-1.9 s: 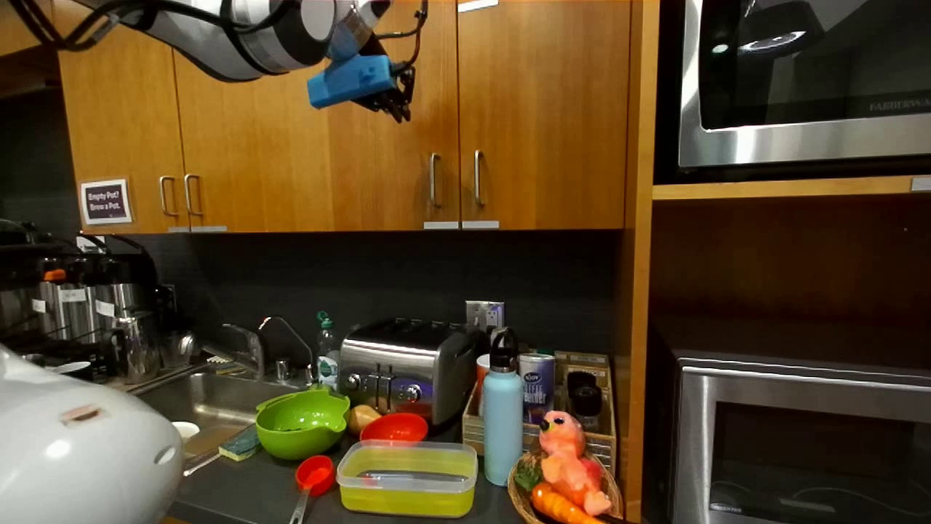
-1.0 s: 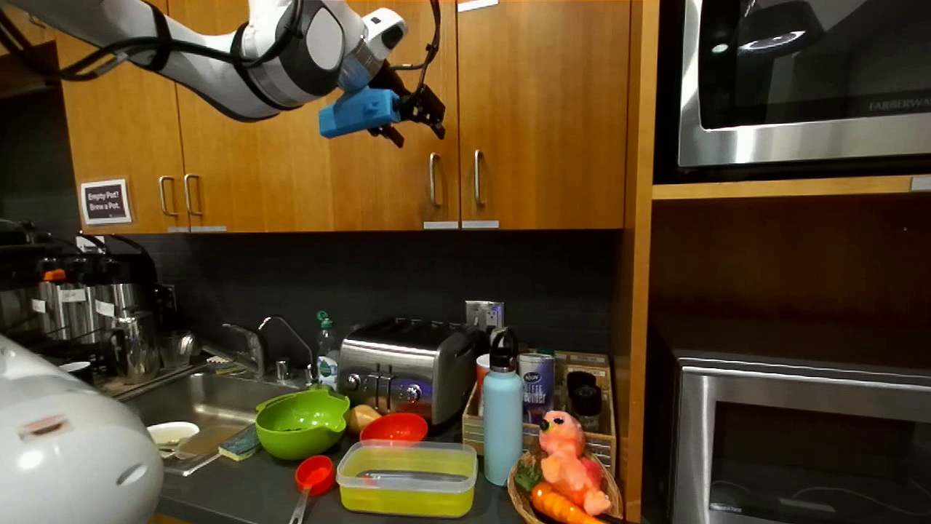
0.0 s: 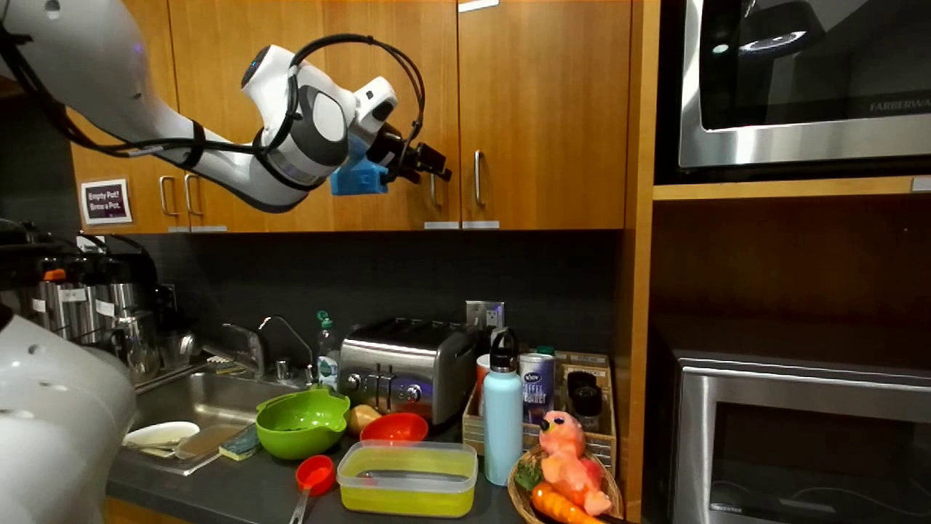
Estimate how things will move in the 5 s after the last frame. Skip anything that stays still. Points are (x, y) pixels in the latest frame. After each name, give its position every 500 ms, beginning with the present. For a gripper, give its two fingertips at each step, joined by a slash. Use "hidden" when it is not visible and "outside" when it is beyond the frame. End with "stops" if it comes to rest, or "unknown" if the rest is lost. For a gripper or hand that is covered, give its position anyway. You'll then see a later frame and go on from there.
gripper: (449, 175)/(419, 178) (436, 170)/(424, 172) (422, 159)/(422, 159) (409, 160)/(404, 161) (416, 171)/(395, 170) (423, 172)/(391, 169) (428, 178)/(392, 173) (430, 180)/(393, 176) (437, 183)/(400, 180) (441, 188)/(403, 183) (445, 190)/(410, 185)

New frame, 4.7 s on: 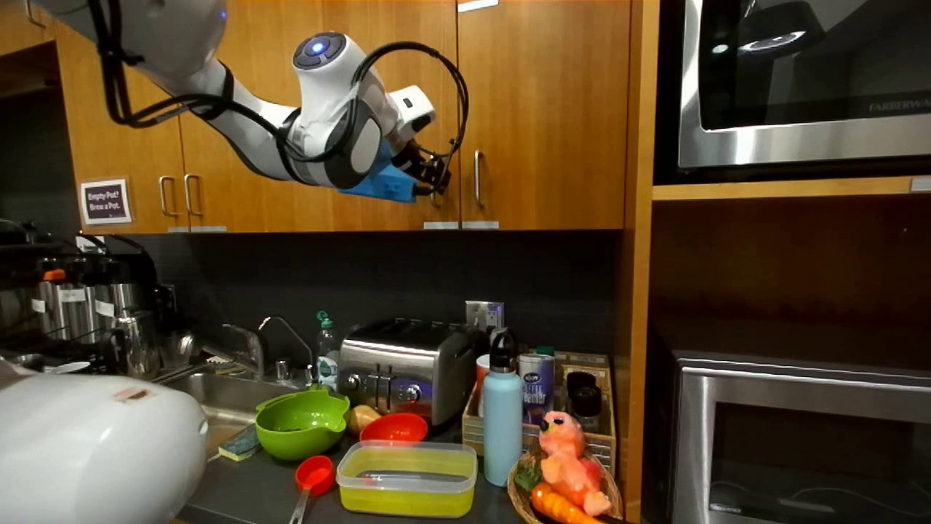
gripper: (442, 189)/(407, 185) (445, 191)/(417, 187) (442, 190)/(429, 188) (441, 190)/(434, 189) (441, 187)/(434, 187) (441, 178)/(434, 178) (440, 182)/(433, 182) stops

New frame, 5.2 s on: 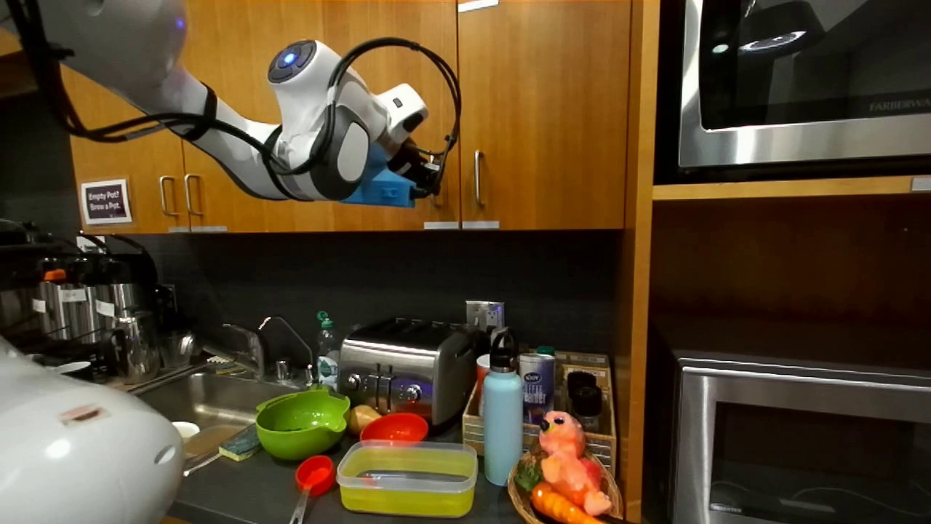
gripper: (438, 189)/(431, 189) (444, 197)/(438, 196) (449, 197)/(438, 196) (443, 196)/(437, 196) (447, 183)/(434, 180) (459, 146)/(426, 132) (454, 137)/(417, 116) (419, 126)/(387, 95) (417, 145)/(388, 110) (428, 163)/(400, 127) (427, 181)/(399, 144)

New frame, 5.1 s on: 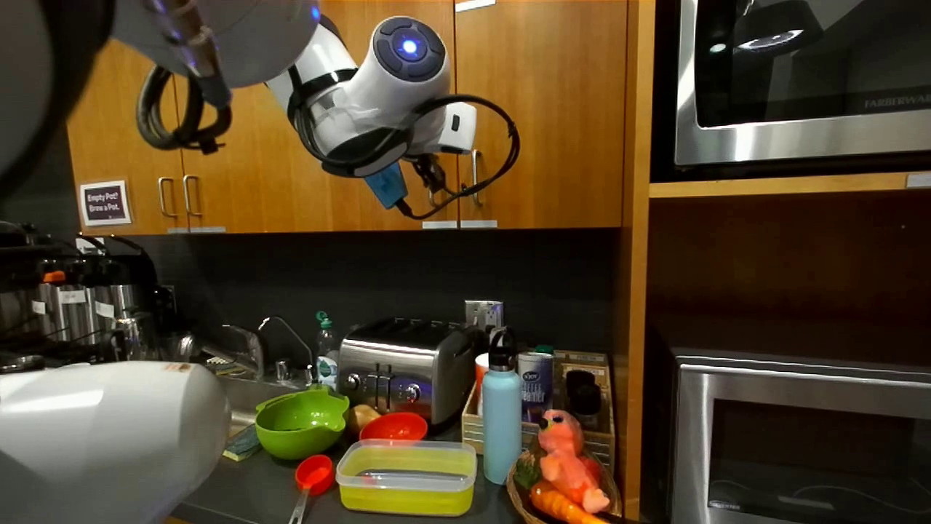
gripper: (428, 182)/(400, 145) (428, 183)/(401, 146) (420, 175)/(396, 134) (401, 160)/(379, 114) (403, 166)/(374, 124) (415, 190)/(379, 157) (432, 207)/(393, 182) (448, 206)/(409, 185) (454, 193)/(414, 173) (452, 186)/(414, 163) (451, 179)/(414, 154)

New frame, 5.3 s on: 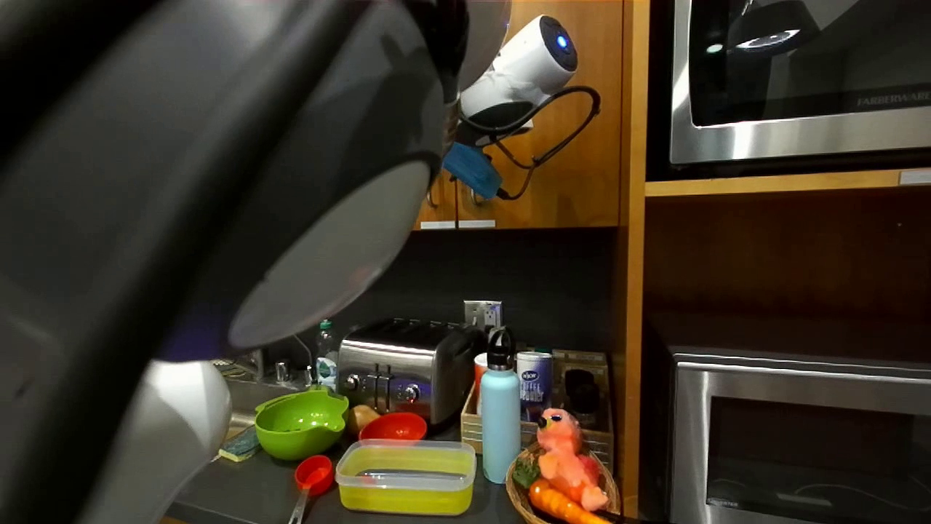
gripper: (450, 177)/(414, 151) (449, 175)/(414, 148) (434, 177)/(398, 149) (408, 175)/(372, 145) (393, 173)/(356, 143) (407, 171)/(368, 141) (409, 175)/(370, 145) (416, 183)/(378, 154) (429, 178)/(390, 150) (430, 183)/(393, 155) (434, 184)/(398, 156)

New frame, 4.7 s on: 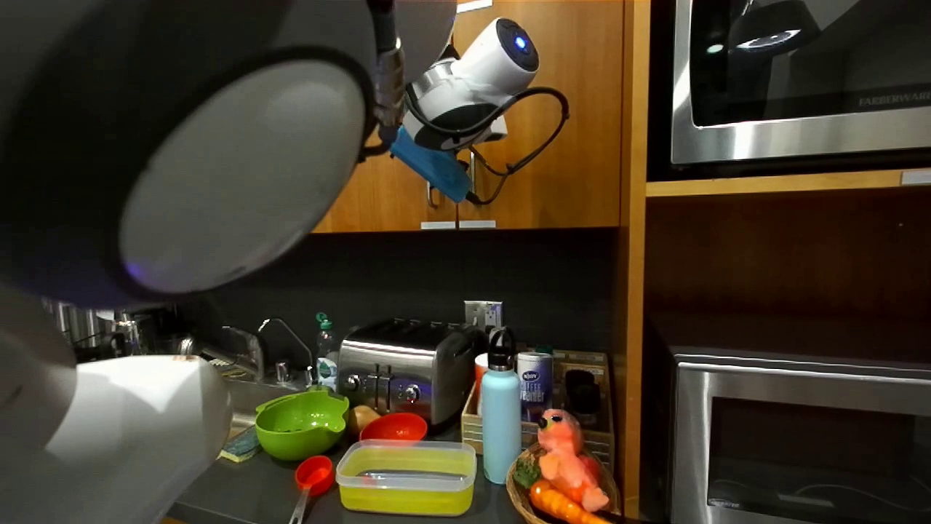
wooden cabinet door: (390, 114) (390, 114) (390, 114) hidden hidden hidden hidden hidden hidden (378, 114) (368, 114)
gripper: (431, 184)/(395, 156) (434, 183)/(398, 156) (432, 182)/(398, 154) (428, 180)/(397, 149) (427, 179)/(398, 146) (427, 179)/(398, 145) (426, 179)/(402, 149) (426, 179)/(412, 163) (421, 179)/(408, 168) (412, 178)/(400, 169) (406, 179)/(395, 172)

